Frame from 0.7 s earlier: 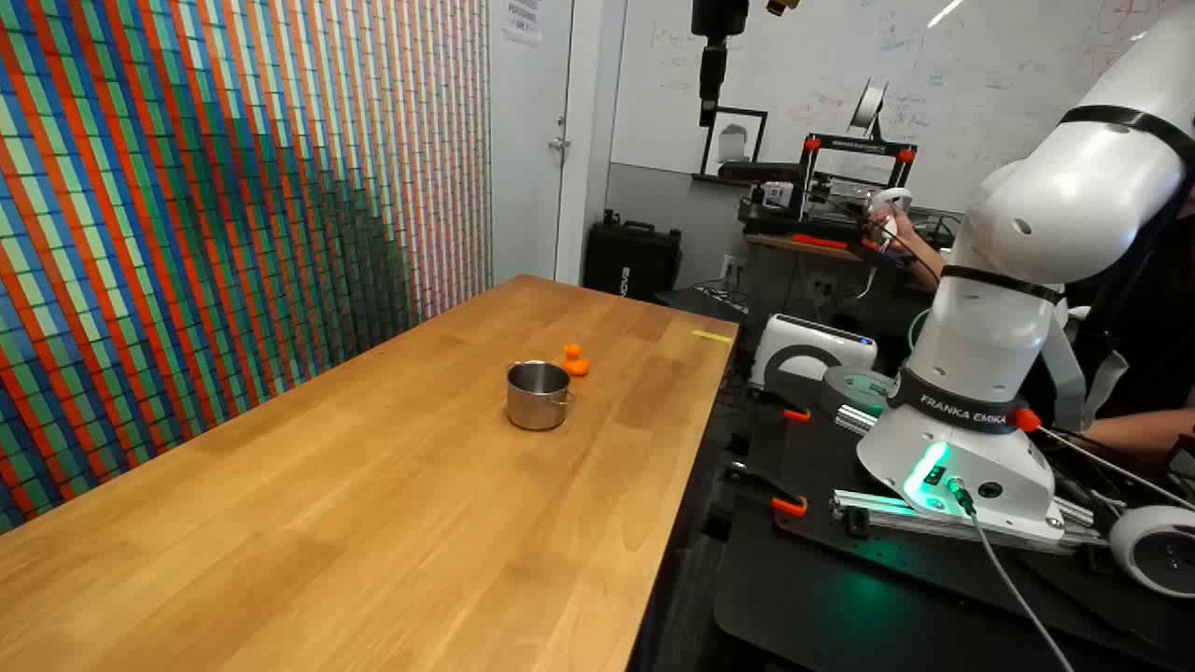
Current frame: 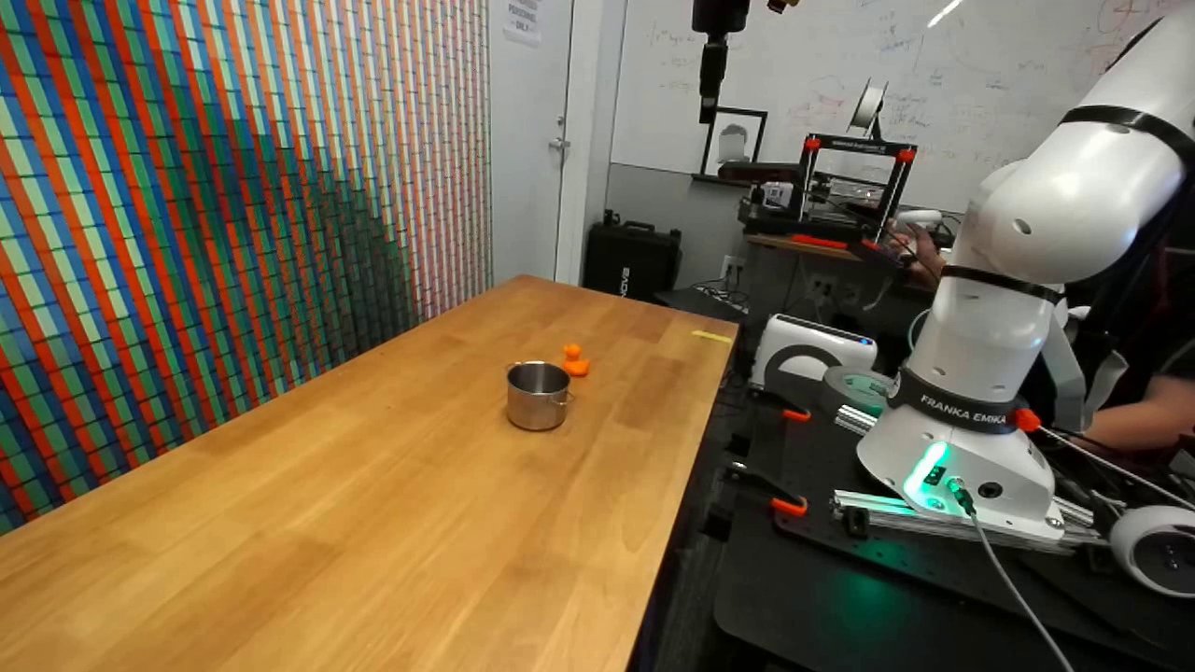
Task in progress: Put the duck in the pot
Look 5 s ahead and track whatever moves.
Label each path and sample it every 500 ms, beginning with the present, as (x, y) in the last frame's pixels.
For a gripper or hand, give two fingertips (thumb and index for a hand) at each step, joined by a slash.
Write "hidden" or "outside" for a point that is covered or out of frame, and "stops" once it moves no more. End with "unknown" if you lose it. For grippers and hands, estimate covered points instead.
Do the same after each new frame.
human hand: (915, 226)/(893, 243) (869, 240)/(848, 257) (823, 254)/(804, 271) (805, 294)/(787, 311) (799, 281)/(782, 293) (792, 239)/(776, 249) (774, 242)/(756, 255) (761, 251)/(741, 264) (766, 246)/(746, 259) (772, 239)/(751, 252) (785, 210)/(761, 222)
gripper: (711, 108)/(708, 122) (704, 108)/(699, 120) (632, 105)/(617, 108) (614, 183)/(597, 193) (629, 255)/(616, 270) (628, 272)/(615, 290) (623, 315)/(609, 336) (609, 348)/(595, 370) (586, 353)/(571, 374) (574, 368)/(566, 378) (562, 362)/(555, 371)

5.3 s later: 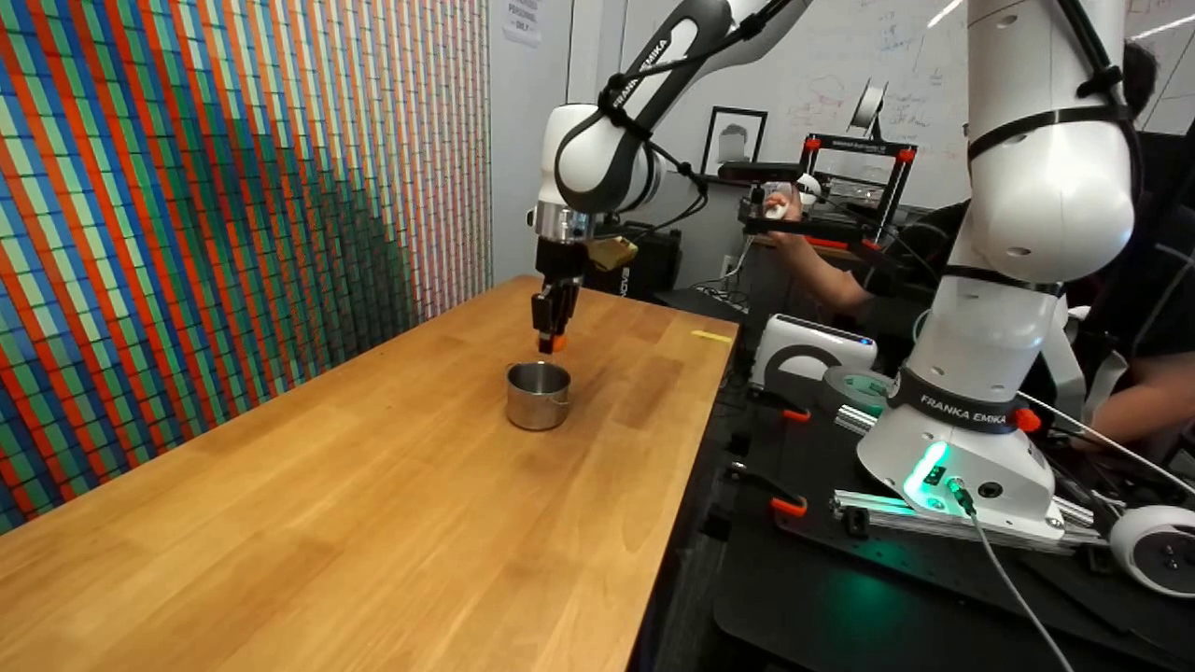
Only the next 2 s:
human hand: (794, 190)/(767, 202) (783, 200)/(759, 211) (794, 181)/(767, 190) (825, 170)/(804, 185) (838, 172)/(816, 185)
gripper: (556, 345)/(547, 352) (559, 355)/(550, 361) (552, 350)/(536, 362) (579, 281)/(563, 298) (640, 249)/(626, 266)

